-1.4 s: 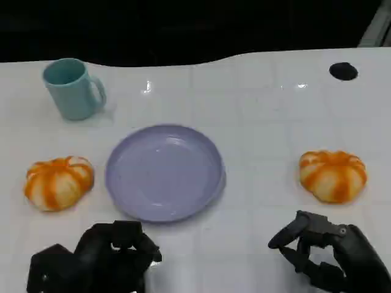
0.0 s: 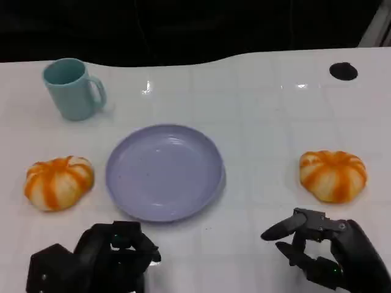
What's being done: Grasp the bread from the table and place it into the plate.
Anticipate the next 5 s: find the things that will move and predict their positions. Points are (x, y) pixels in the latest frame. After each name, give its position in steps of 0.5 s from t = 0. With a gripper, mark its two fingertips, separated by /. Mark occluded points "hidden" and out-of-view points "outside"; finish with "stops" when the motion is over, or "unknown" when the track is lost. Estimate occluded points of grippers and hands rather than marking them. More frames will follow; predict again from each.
orange striped bread roll: (333, 176) (333, 176) (333, 176) (333, 176) (333, 176) (333, 176) (331, 172) (330, 169) (322, 165) (310, 157) (266, 146)
right gripper: (276, 244)/(261, 237) (289, 232)/(272, 206) (302, 221)/(282, 176) (315, 209)/(293, 157) (325, 202)/(303, 145) (330, 208)/(307, 156) (324, 201)/(304, 153) (319, 191)/(305, 156) (311, 190)/(298, 157) (298, 184)/(286, 154) (256, 174)/(244, 145)

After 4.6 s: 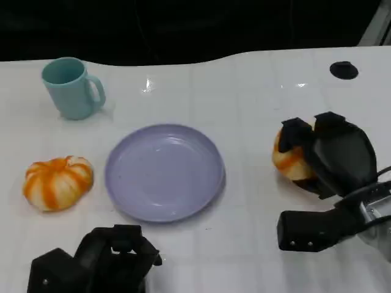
orange striped bread roll: (304, 153) (252, 145) (206, 149) (190, 160) (177, 169) stops
right gripper: (292, 180)/(280, 151) (244, 174)/(230, 145) (201, 175)/(183, 144) (187, 179)/(163, 142) (174, 182)/(146, 138) (173, 184)/(145, 133) (198, 199)/(170, 152) (233, 209)/(214, 189) (272, 228)/(260, 229) (290, 251)/(279, 251) (289, 252)/(277, 252)

